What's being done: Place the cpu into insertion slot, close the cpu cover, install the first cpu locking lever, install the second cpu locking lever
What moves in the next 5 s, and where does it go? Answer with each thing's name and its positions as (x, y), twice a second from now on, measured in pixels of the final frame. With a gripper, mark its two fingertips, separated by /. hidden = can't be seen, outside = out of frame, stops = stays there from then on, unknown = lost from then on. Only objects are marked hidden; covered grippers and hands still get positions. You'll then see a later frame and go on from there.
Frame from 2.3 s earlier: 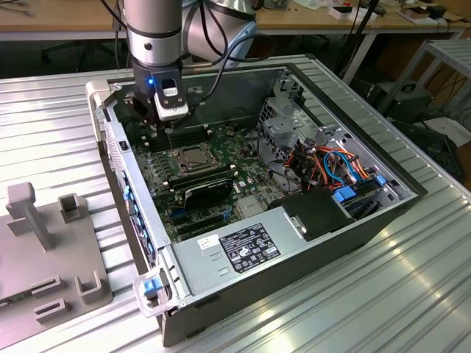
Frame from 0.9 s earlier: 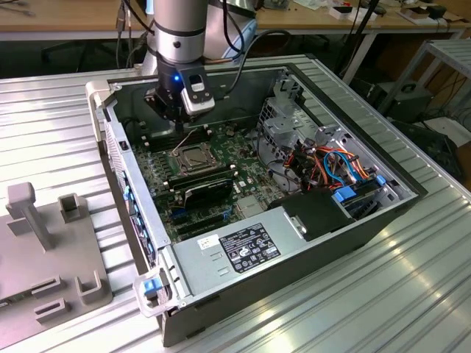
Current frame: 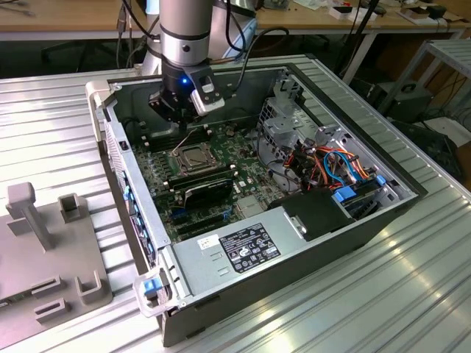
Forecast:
gripper: (185, 133)/(185, 133) (188, 132)/(188, 132) (188, 132)/(188, 132) (188, 132)/(188, 132) (188, 132)/(188, 132) (188, 133)/(188, 133) (190, 133)/(190, 133) (193, 133)/(193, 133) stops

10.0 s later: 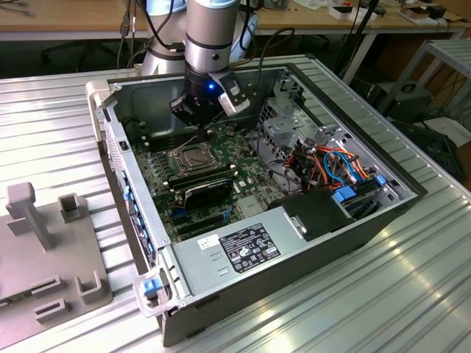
gripper: (200, 133)/(199, 133) (199, 134)/(198, 134) (198, 135)/(198, 135) (197, 136)/(197, 136) (197, 137)/(197, 137) (196, 139)/(196, 139) (197, 140)/(197, 140) (197, 141)/(197, 141) stops

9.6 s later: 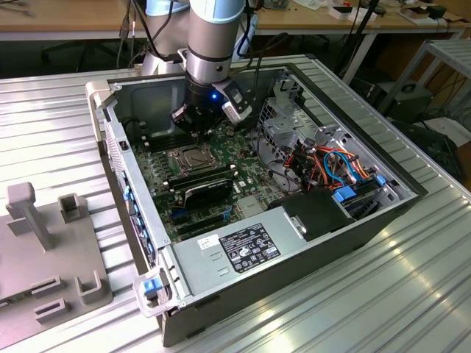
gripper: (199, 140)/(199, 140) (203, 141)/(203, 141) (205, 145)/(204, 145) (207, 148)/(206, 148) (209, 151)/(208, 151) (210, 153)/(209, 153) stops

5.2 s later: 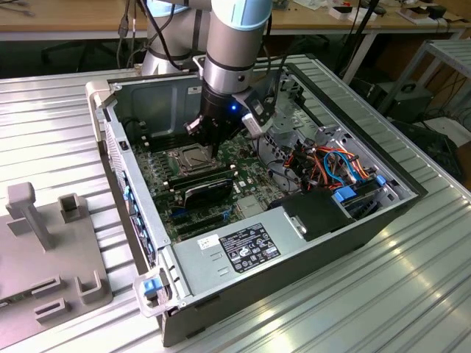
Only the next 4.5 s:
gripper: (213, 152)/(213, 152) (214, 151)/(214, 152) (215, 154)/(215, 154) (218, 158)/(218, 158) (220, 161)/(220, 161) stops

